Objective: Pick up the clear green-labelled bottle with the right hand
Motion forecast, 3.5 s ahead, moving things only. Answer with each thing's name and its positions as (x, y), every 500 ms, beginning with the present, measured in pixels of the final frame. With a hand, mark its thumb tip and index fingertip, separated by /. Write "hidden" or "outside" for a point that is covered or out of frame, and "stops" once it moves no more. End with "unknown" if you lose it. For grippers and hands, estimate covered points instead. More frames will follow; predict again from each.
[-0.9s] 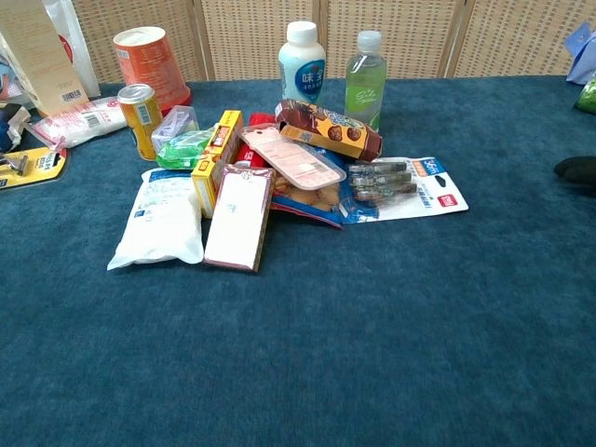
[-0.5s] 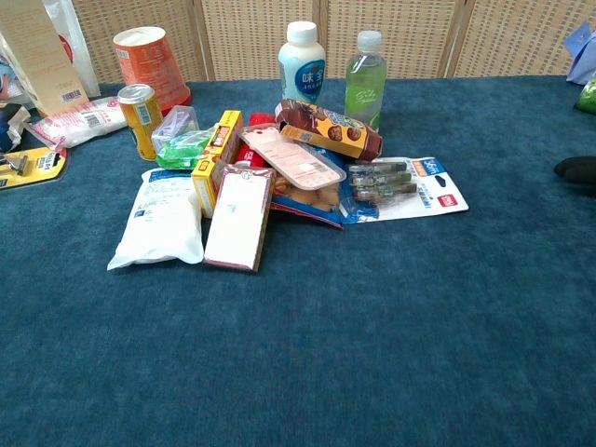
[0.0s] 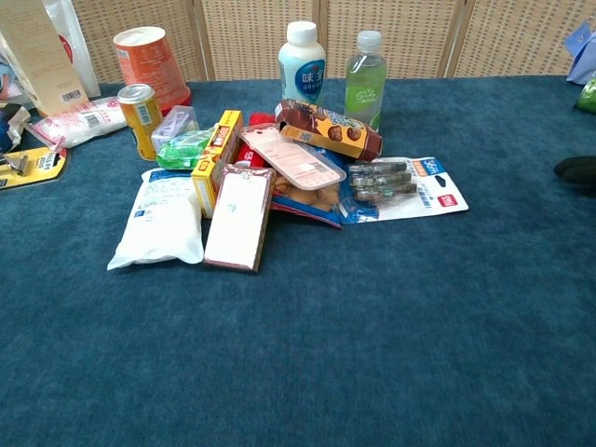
clear green-labelled bottle: (365, 86) (365, 86) (365, 86) (365, 86) (365, 86) (371, 87) (383, 63) (390, 24)
right robot hand: outside (499, 111)/(509, 44) (437, 99)/(454, 43) (383, 91)/(405, 43) (350, 91)/(372, 48) (343, 86)/(367, 53) (352, 77)/(376, 57) outside

